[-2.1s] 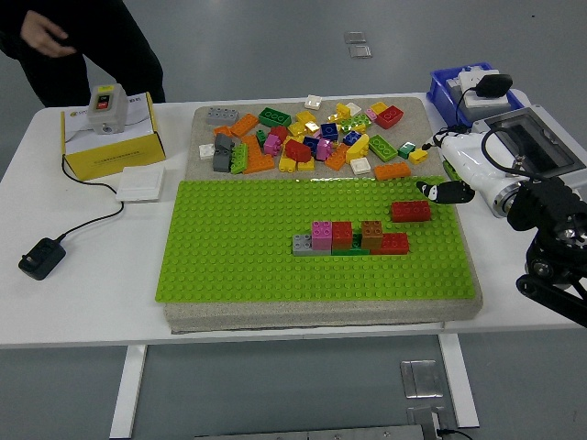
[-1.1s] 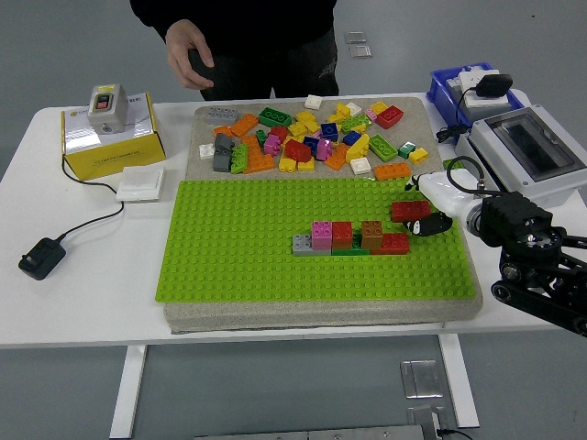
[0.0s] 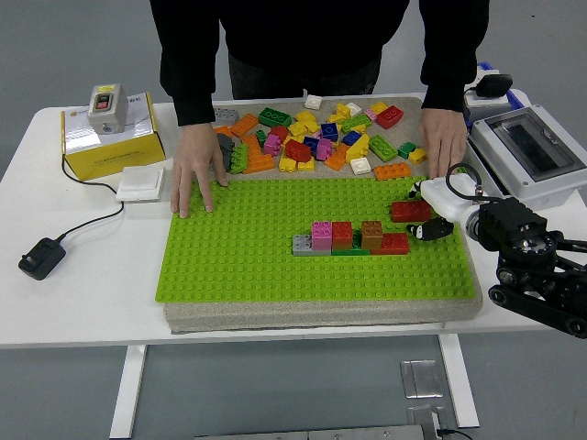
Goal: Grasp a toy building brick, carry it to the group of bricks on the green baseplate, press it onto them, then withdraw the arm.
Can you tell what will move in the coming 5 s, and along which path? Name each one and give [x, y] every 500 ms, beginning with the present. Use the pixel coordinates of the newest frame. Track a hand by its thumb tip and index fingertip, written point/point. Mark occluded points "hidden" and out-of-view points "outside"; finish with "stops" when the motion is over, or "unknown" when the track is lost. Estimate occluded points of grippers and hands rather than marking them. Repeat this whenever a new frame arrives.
long red toy brick: [411, 212] [411, 212] [411, 212] [411, 211] [411, 210] [410, 207] [408, 198] [404, 193] [383, 188] [351, 197] [334, 210]
white and black robot hand: [408, 227]/[411, 196] [408, 226]/[412, 199] [408, 223]/[412, 200] [408, 219]/[412, 200] [408, 217]/[412, 199] [407, 214]/[411, 196] [405, 206]/[409, 189] [401, 201]/[404, 183] [383, 197]/[383, 177] [350, 206]/[350, 186] [334, 220]/[333, 198]
human hand on the left: [225, 184]/[210, 211] [226, 186]/[210, 211] [226, 186]/[210, 211] [227, 186]/[210, 211] [227, 187]/[210, 211] [228, 189]/[211, 214] [228, 188]/[211, 227] stops
human hand on the right: [425, 156]/[433, 180] [421, 158]/[430, 181] [416, 159]/[429, 181] [414, 159]/[427, 180] [415, 160]/[428, 180] [421, 163]/[432, 183] [426, 172]/[437, 204] [432, 181]/[437, 224] [425, 180]/[427, 224] [418, 174]/[427, 211] [416, 175]/[426, 210]

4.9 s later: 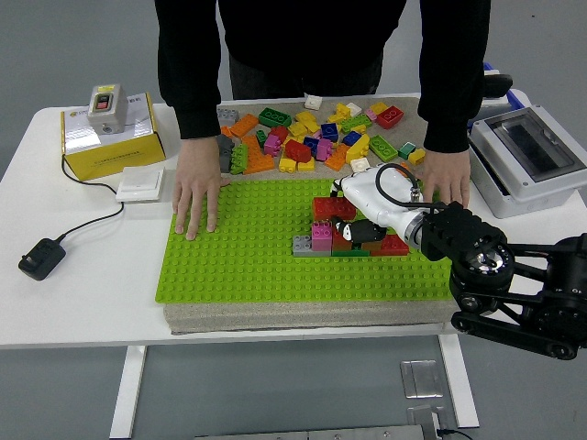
long red toy brick: [334, 209] [337, 217] [337, 220] [336, 222] [336, 226] stops
white and black robot hand: [334, 219]/[333, 197] [336, 225]/[336, 205] [336, 229]/[336, 208] [335, 231]/[335, 210] [335, 235]/[335, 214] stops

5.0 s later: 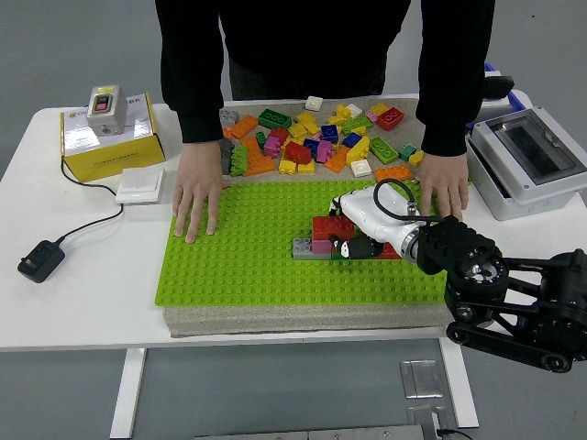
white and black robot hand: [332, 236]/[332, 215] [332, 236]/[332, 214] [331, 235]/[331, 215] [329, 236]/[330, 215] [328, 236]/[330, 214] [336, 225]/[334, 200] [340, 227]/[336, 204] [348, 213]/[337, 212] [343, 210]/[332, 217] [341, 213]/[331, 222] [341, 216]/[331, 225]

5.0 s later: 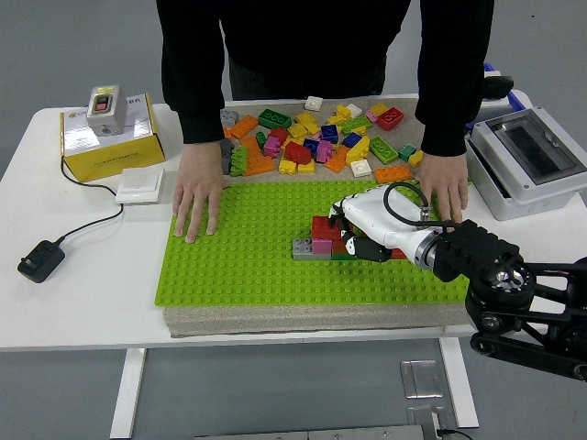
robot's right hand: [338, 233] [340, 236] [339, 239] [338, 240] [337, 241] [336, 245] [336, 246] [334, 239] [332, 229] [340, 229] [346, 234]

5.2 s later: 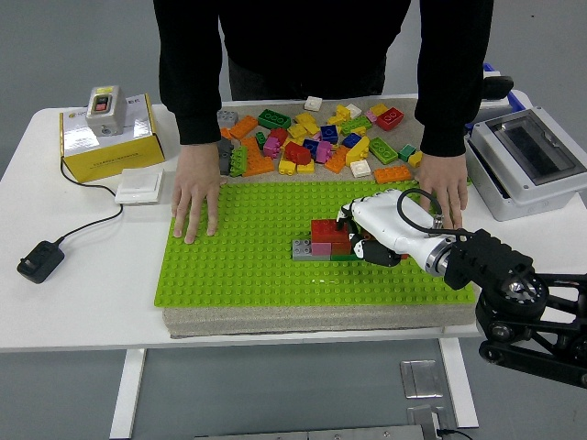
white and black robot hand: [350, 222]/[338, 228] [348, 224]/[336, 230] [347, 227]/[335, 233] [336, 220]/[323, 226] [323, 221]/[310, 227] [320, 229]/[308, 236] [319, 232]/[307, 240] [324, 225]/[311, 232] [330, 217]/[318, 225] [338, 221]/[325, 229] [338, 216]/[324, 223]

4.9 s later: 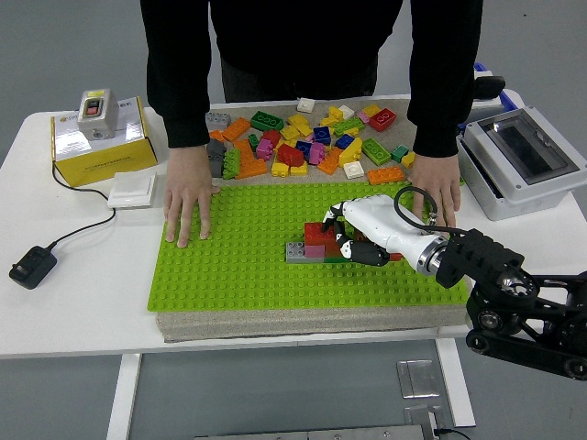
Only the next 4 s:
white and black robot hand: [337, 223]/[324, 230] [349, 187]/[332, 193] [398, 152]/[379, 149] [471, 113]/[450, 106] [495, 100]/[473, 90] [491, 104]/[478, 87] [499, 96]/[503, 72] [507, 85]/[520, 59] [510, 83]/[524, 57]
human hand on the left: [219, 190]/[204, 238] [208, 152]/[196, 196] [136, 12]/[136, 35] [42, 40]/[33, 58] outside outside outside outside outside
human hand on the right: [407, 180]/[416, 221] [408, 166]/[423, 194] [405, 126]/[437, 127] outside outside outside outside outside outside

